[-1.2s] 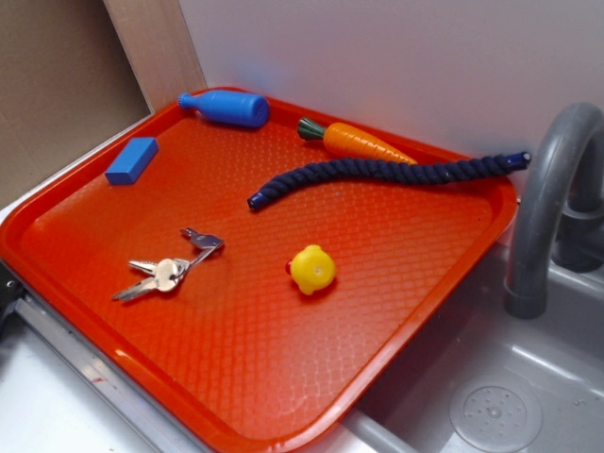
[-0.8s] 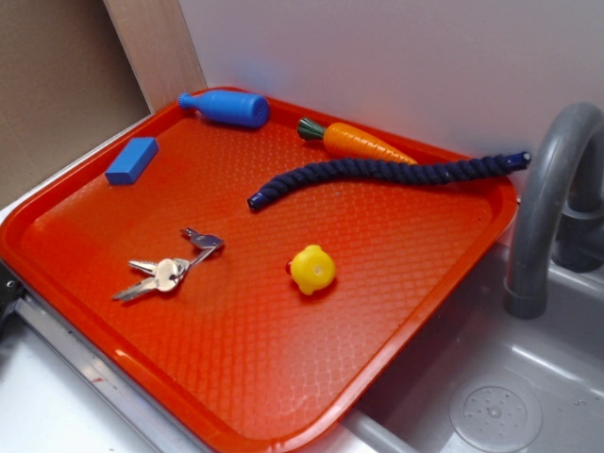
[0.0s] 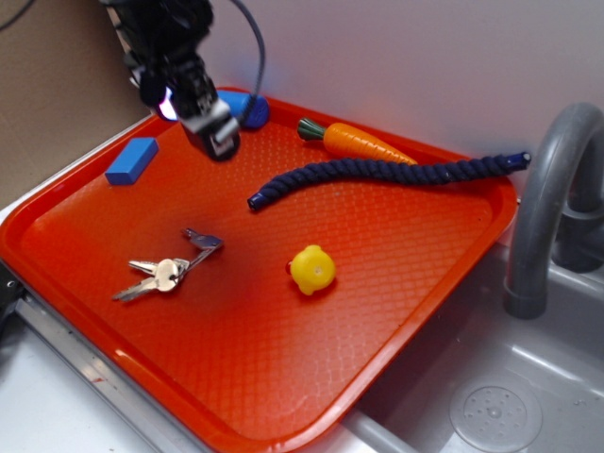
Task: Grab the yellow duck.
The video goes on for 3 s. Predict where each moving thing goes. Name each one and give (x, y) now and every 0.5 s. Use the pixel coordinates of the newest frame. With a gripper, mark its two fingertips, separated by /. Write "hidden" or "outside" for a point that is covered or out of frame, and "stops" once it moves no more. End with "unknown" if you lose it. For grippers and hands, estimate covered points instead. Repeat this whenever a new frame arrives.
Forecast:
yellow rubber duck: (311, 270) (311, 270) (311, 270) (299, 262) (233, 175) hidden hidden
black robot gripper: (224, 154)/(196, 93) (232, 259)/(216, 176) (274, 311)/(270, 224) (290, 313)/(290, 238) (235, 218)/(230, 158) outside outside

